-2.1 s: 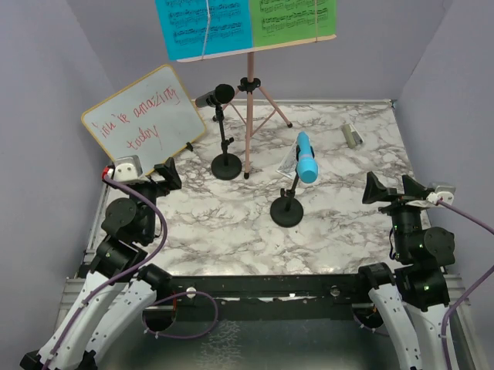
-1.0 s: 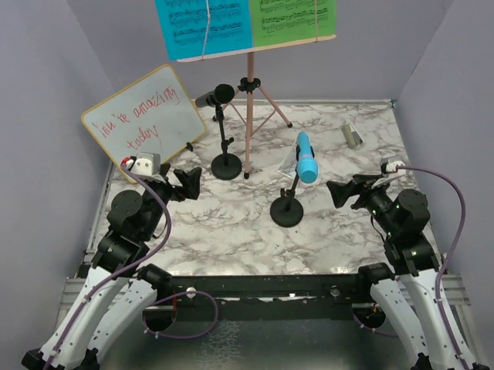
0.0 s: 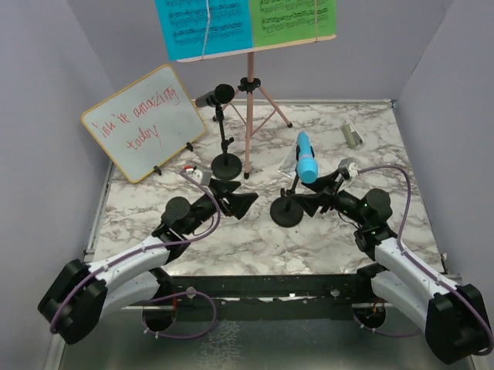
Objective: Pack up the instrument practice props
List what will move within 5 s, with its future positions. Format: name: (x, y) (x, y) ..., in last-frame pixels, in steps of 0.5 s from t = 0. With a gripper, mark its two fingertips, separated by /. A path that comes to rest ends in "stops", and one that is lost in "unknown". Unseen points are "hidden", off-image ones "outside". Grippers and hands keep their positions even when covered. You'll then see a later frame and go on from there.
robot's left gripper: (239, 181)/(256, 192) (256, 173)/(271, 193) (270, 175)/(281, 199) (275, 177)/(283, 201) (279, 184)/(286, 202) (281, 189)/(287, 204) (280, 192)/(286, 203) (280, 193)/(284, 200) (281, 194)/(283, 198) stops
robot's right gripper: (292, 194)/(302, 181) (289, 188)/(297, 177) (288, 186)/(291, 182) (288, 187)/(289, 184) stops

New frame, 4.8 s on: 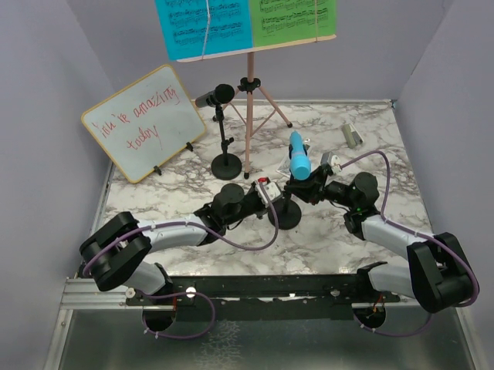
blue toy microphone: (299, 156) (298, 160) (299, 162) (299, 163) (298, 163) (298, 163) (297, 164) stops
black round-base microphone stand: (288, 200) (288, 201) (287, 202) (286, 202) (285, 203) (284, 203) (284, 204) (282, 204) (279, 205) stops
robot's left gripper: (280, 193)/(282, 197) (277, 191)/(284, 201) (269, 188)/(276, 209) (274, 189)/(277, 205) (279, 193)/(280, 201) (279, 195)/(280, 199) (279, 199)/(280, 202) (279, 202)/(281, 203) (275, 202)/(277, 201) (267, 197)/(271, 192) (249, 182)/(263, 188)
robot's right gripper: (284, 187)/(286, 183) (284, 188)/(285, 185) (283, 190)/(284, 186) (283, 191)/(284, 187) (282, 191)/(283, 187) (282, 191)/(283, 187) (280, 192)/(281, 188) (279, 193)/(280, 189) stops

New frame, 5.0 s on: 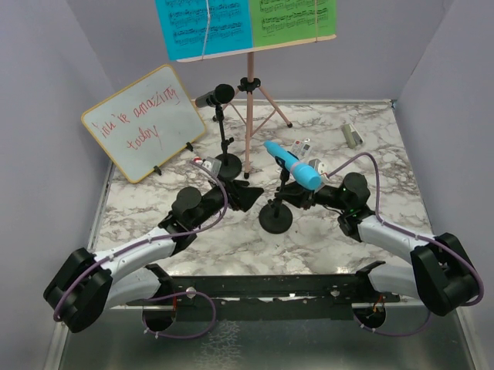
robot's left gripper: (249, 182)/(263, 188) (250, 180)/(263, 200) (265, 197)/(271, 217) (271, 200)/(273, 212) (273, 200)/(275, 205) (271, 197)/(274, 206) (272, 200)/(273, 204) (271, 199)/(274, 204) (272, 202)/(276, 204) (274, 203)/(276, 202) (273, 203)/(273, 200)

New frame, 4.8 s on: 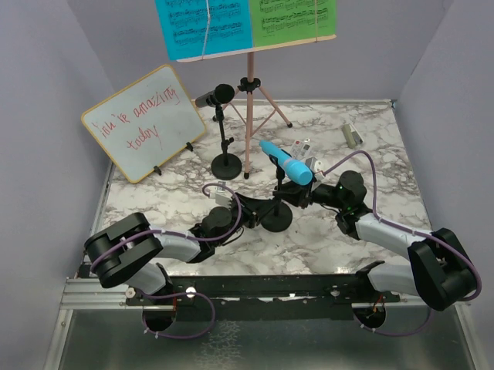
robot's left gripper: (274, 204)/(275, 201) (266, 202)/(270, 197) (254, 194)/(266, 199) (258, 195)/(268, 211) (266, 202)/(271, 217) (267, 197)/(271, 212) (271, 200)/(273, 209) (271, 201)/(272, 202) (270, 200)/(271, 201) (270, 201)/(270, 199) (254, 200)/(261, 195)

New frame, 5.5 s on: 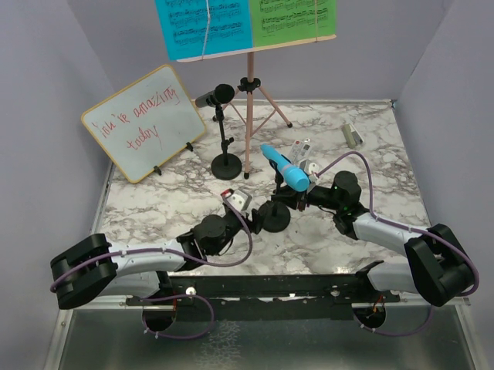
robot's left gripper: (251, 197)/(268, 207) (263, 201)/(273, 218) (268, 196)/(277, 209) (270, 201)/(272, 203) (269, 201)/(271, 202) (270, 200)/(270, 199) (257, 194)/(262, 189) (262, 168)/(277, 176) (267, 168)/(281, 180) (272, 168)/(280, 174) (276, 169)/(282, 174)

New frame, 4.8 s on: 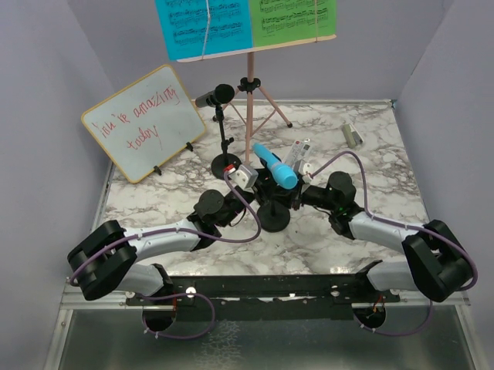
blue toy microphone: (277, 167) (279, 172) (281, 178) (278, 177) (277, 177) (277, 175) (276, 174) stops
robot's left gripper: (276, 168)/(281, 173) (277, 171)/(283, 176) (276, 178)/(282, 182) (272, 176)/(278, 180) (267, 175)/(280, 185) (264, 174)/(279, 185) (261, 172)/(274, 181) (261, 171)/(275, 181) (262, 173)/(275, 182) (270, 174)/(275, 178) (267, 174)/(273, 178)
robot's right gripper: (266, 195)/(268, 190) (277, 211)/(285, 196) (287, 209)/(299, 194) (289, 211)/(302, 195) (290, 201)/(302, 185) (285, 189)/(297, 177) (294, 188)/(302, 182) (292, 187)/(310, 176) (282, 178)/(296, 171) (284, 184)/(292, 178) (285, 195)/(294, 189)

